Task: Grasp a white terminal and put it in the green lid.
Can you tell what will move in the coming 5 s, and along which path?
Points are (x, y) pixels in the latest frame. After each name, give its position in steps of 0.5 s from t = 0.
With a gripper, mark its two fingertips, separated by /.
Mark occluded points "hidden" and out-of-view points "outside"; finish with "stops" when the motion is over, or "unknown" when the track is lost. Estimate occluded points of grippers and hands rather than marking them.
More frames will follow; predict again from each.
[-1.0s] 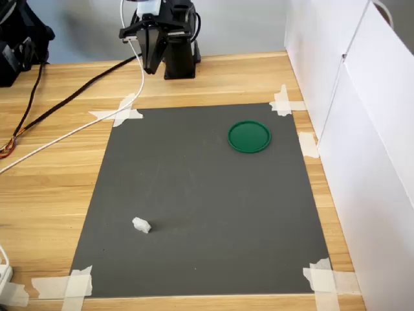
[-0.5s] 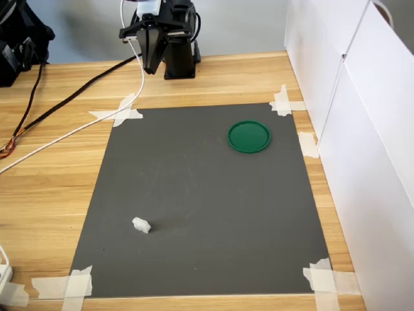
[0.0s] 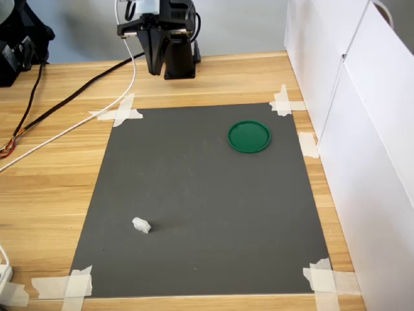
black robot gripper: (153, 75)/(158, 75) (129, 96)/(136, 96) (93, 146)/(100, 145) (94, 179)/(107, 173) (98, 196)/(127, 178) (99, 198)/(136, 172) (132, 213)/(159, 189) (129, 227)/(158, 202) (127, 240)/(157, 214) (133, 245)/(161, 218) (138, 246)/(163, 218)

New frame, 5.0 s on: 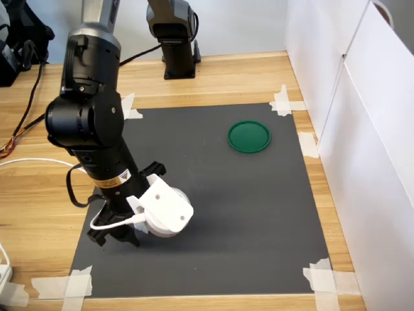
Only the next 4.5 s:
white terminal: (142, 225) hidden (206, 166) hidden (250, 124) (251, 133) stops
black robot gripper: (138, 246)/(163, 218) (145, 234)/(154, 224) (198, 181)/(204, 172) (235, 134)/(238, 127) (249, 129)/(252, 122) (246, 136)/(252, 126) (220, 120)/(230, 111) (191, 102)/(205, 98) outside (170, 69)/(176, 70)

